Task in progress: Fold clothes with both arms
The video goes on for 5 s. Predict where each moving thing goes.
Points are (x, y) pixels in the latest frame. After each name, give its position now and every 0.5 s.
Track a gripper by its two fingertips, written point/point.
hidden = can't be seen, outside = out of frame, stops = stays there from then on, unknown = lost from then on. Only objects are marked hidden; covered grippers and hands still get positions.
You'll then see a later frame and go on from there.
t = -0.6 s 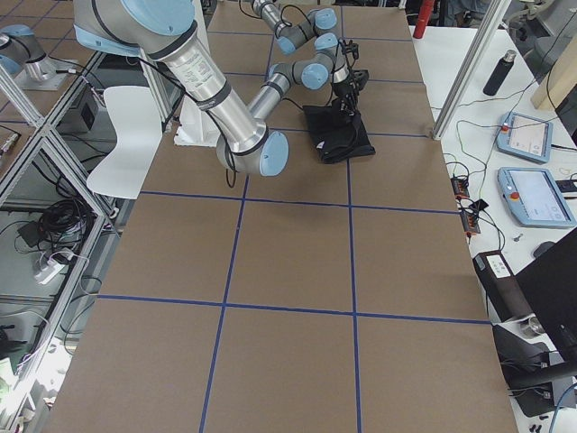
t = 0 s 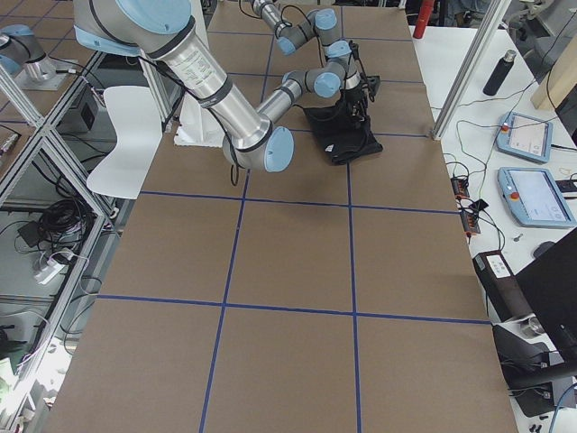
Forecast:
robot's left gripper: (342, 94)/(342, 94) (344, 89)/(344, 94) (347, 75)/(344, 85) (348, 68)/(343, 78) (348, 68)/(343, 77) (348, 66)/(344, 75) (346, 61)/(341, 70) (343, 57)/(338, 66) (342, 49)/(339, 57) (344, 26)/(343, 36) (343, 1)/(340, 13)
robot's right gripper: (365, 122)/(364, 124) (377, 109)/(374, 118) (375, 99)/(371, 114) (352, 113)/(349, 126) (348, 120)/(348, 122) (359, 119)/(359, 119) (377, 122)/(377, 122) (392, 121)/(392, 121) (397, 119)/(397, 120) (390, 126)/(392, 138) (372, 162)/(378, 182)

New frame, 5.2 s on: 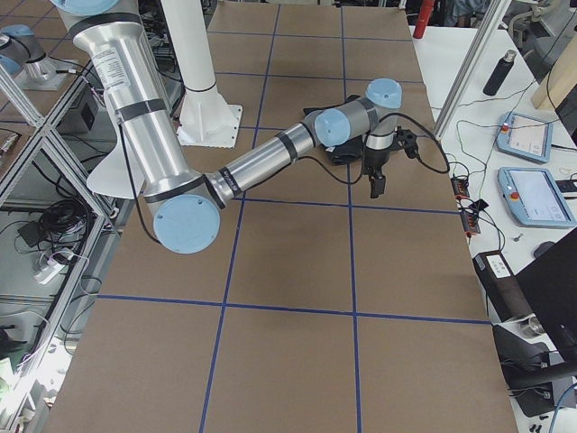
robot's left gripper: outside/(335, 5) outside stops
robot's right gripper: (361, 190)/(369, 213) (313, 257)/(319, 286) (290, 279)/(291, 312) (287, 285)/(288, 317) stops

